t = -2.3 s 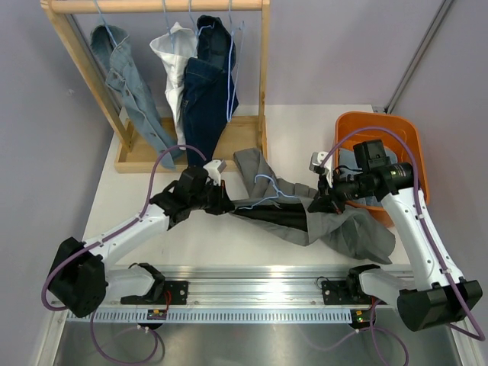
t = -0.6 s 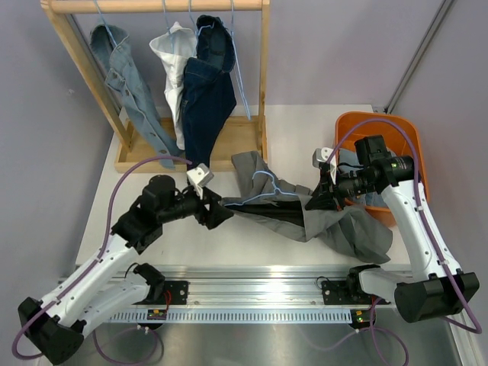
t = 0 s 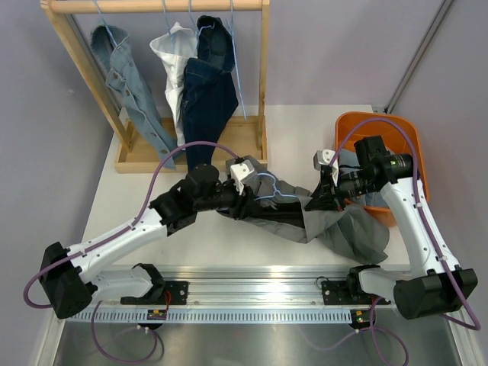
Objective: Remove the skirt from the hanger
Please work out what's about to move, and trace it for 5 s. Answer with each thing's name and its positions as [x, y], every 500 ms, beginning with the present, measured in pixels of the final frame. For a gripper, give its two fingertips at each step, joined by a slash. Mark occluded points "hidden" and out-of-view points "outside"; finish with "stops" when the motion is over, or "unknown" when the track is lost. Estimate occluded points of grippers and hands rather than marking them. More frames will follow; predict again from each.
grey skirt: [310, 213] [313, 223] [301, 223] [284, 219] [286, 220] [285, 222] stops
light blue wire hanger: [273, 197] [270, 204] [264, 209] [256, 210] [258, 208] [258, 206] [258, 203] [258, 195] [253, 182] [239, 183] [227, 183]
robot's left gripper: [259, 201]/[264, 208] [262, 212]/[262, 212] [256, 215]/[256, 215] [255, 214]/[255, 214] [256, 215]/[256, 215] [259, 213]/[259, 213] [248, 191]/[257, 208] [219, 169]/[239, 194] [238, 176]/[244, 188] [224, 174]/[230, 184] [198, 167]/[205, 176]
robot's right gripper: [304, 206]/[304, 206] [304, 209]/[303, 200] [290, 210]/[286, 192] [275, 207]/[273, 191] [279, 205]/[275, 186] [272, 201]/[270, 194] [274, 195]/[274, 195] [268, 180]/[268, 180] [259, 172]/[259, 172] [260, 185]/[257, 175] [259, 195]/[255, 179]

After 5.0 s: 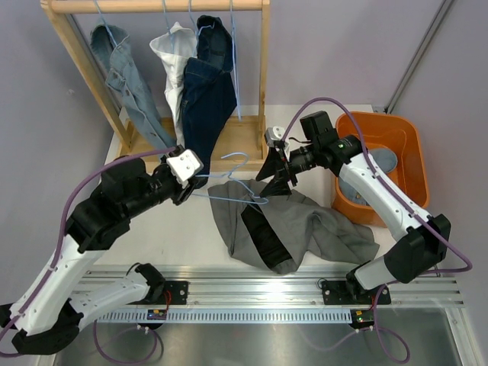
light blue wire hanger: [227, 184] [226, 172] [228, 165] [235, 165] [258, 162] [284, 160] [286, 96] [270, 59] [259, 40] [253, 40] [249, 54]
robot's left gripper: [198, 167]/[205, 177] [200, 158]/[207, 167] [203, 151]/[210, 159] [208, 146]/[218, 157] [183, 135]/[208, 154] [168, 143]/[196, 159] [165, 149]/[194, 164] stops
robot's right gripper: [260, 195]/[256, 180] [259, 196]/[254, 180] [275, 185]/[274, 185] [281, 189]/[281, 189] [316, 194]/[316, 194] [330, 198]/[330, 198] [324, 139]/[324, 139] [306, 112]/[306, 112] [287, 97]/[287, 97] [274, 96]/[274, 96] [265, 119]/[290, 105]

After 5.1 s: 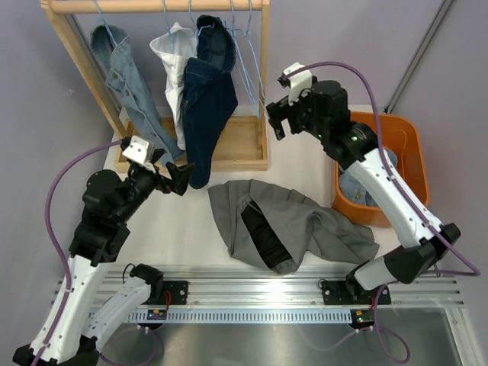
grey skirt: [287, 226] [287, 226] [287, 226] [291, 221] [330, 185] [369, 148] [404, 117] [398, 126] [391, 135] [383, 149] [373, 165]
robot's left gripper: [166, 150]/[194, 163] [176, 148]/[202, 161] [178, 158]/[203, 171] [178, 159]/[203, 172] [178, 159]/[204, 172] [179, 159]/[205, 172] stops
robot's right gripper: [271, 120]/[297, 103] [296, 217]/[291, 191] [288, 232]/[285, 210] [283, 227]/[283, 227] [302, 163]/[302, 163] [390, 79]/[390, 79] [471, 51]/[471, 51] outside [454, 75]/[454, 75] [399, 122]/[399, 122] [371, 157]/[371, 157]

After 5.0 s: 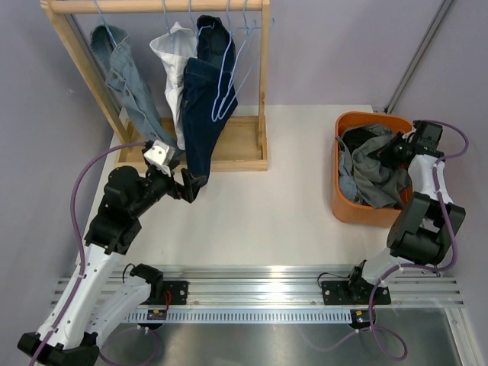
light blue wire hanger: [240, 59] [242, 59] [242, 59] [243, 59] [245, 59] [246, 59] [248, 59] [246, 59] [245, 59] [252, 59] [257, 57]
dark denim skirt: [208, 93] [208, 93] [208, 93] [208, 93] [209, 92] [211, 90] [211, 90] [204, 99] [195, 136] [197, 187] [217, 217]
light blue wire hanger: [201, 47] [201, 47] [201, 47] [201, 47] [201, 46] [204, 42] [202, 41] [194, 48] [187, 88] [198, 152] [233, 192]
robot's left gripper: [181, 162]/[205, 176] [172, 135]/[199, 148] [180, 65]/[207, 68] [189, 36]/[210, 37] [192, 38]/[206, 40] [201, 43]/[201, 43] [202, 41]/[202, 41] [188, 38]/[188, 38] [185, 94]/[185, 94] [199, 171]/[199, 171] [239, 204]/[239, 204]
robot's right gripper: [370, 156]/[370, 156] [372, 163]/[379, 169] [365, 144]/[388, 141] [348, 160]/[367, 153] [345, 162]/[363, 154] [345, 163]/[363, 155] [344, 164]/[362, 156] [343, 165]/[361, 157] [334, 179]/[346, 162] [305, 181]/[317, 166] [270, 180]/[289, 171]

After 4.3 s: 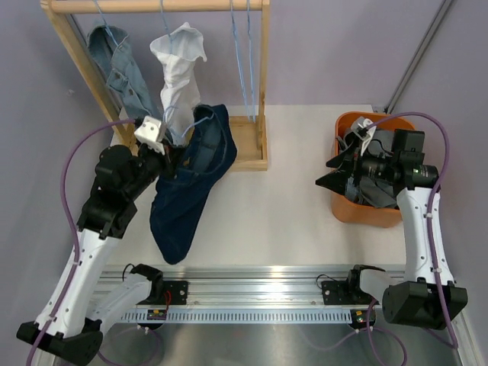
dark denim skirt: [191, 178] [211, 208] [221, 222] [219, 221] [225, 221] [227, 231] [233, 239] [236, 243] stops
light blue wire hanger: [187, 140] [222, 180] [239, 199] [240, 196] [242, 188] [246, 176] [248, 190] [249, 202] [254, 201] [263, 191] [268, 185]
robot's left gripper: [184, 147]/[184, 147] [231, 203]/[231, 203] [241, 202]/[241, 202] [238, 203]/[238, 203] [233, 201]/[233, 201] [245, 179]/[245, 179] [250, 187]/[250, 187] [251, 206]/[251, 206] [254, 208]/[254, 208] [247, 200]/[253, 217] [231, 191]/[240, 208]
robot's right gripper: [317, 180]/[326, 164] [276, 177]/[294, 167] [267, 191]/[283, 183] [283, 185]/[283, 185] [296, 179]/[296, 179] [281, 204]/[281, 204] [299, 204]/[300, 196] [303, 197]/[299, 172] [281, 204]/[278, 194] [288, 189]/[288, 189] [291, 180]/[291, 180]

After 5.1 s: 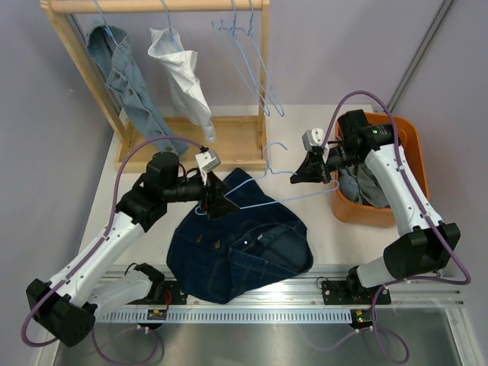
light blue wire hanger: [254, 58] [254, 58] [253, 58] [254, 58] [252, 58] [253, 58] [254, 55] [261, 49] stops
light blue wire hanger: [268, 185] [255, 188] [240, 191] [219, 180] [216, 133] [211, 78] [203, 62] [208, 66] [211, 48] [218, 50] [216, 52]
robot's left gripper: [232, 191]/[240, 208] [236, 202]/[236, 202] [217, 213]/[217, 213] [202, 197]/[202, 197] [205, 157]/[205, 157] [206, 114]/[206, 114] [205, 95]/[205, 95] [207, 105]/[207, 105] [212, 75]/[212, 75] [218, 80]/[218, 80] [209, 86]/[235, 86]
robot's right gripper: [290, 180]/[290, 180] [289, 182]/[288, 180] [290, 191]/[288, 168] [290, 173]/[295, 150] [300, 170]/[310, 150] [301, 171]/[313, 151] [303, 173]/[314, 153] [303, 174]/[315, 154] [303, 174]/[314, 154] [303, 176]/[314, 156] [300, 200]/[302, 175]

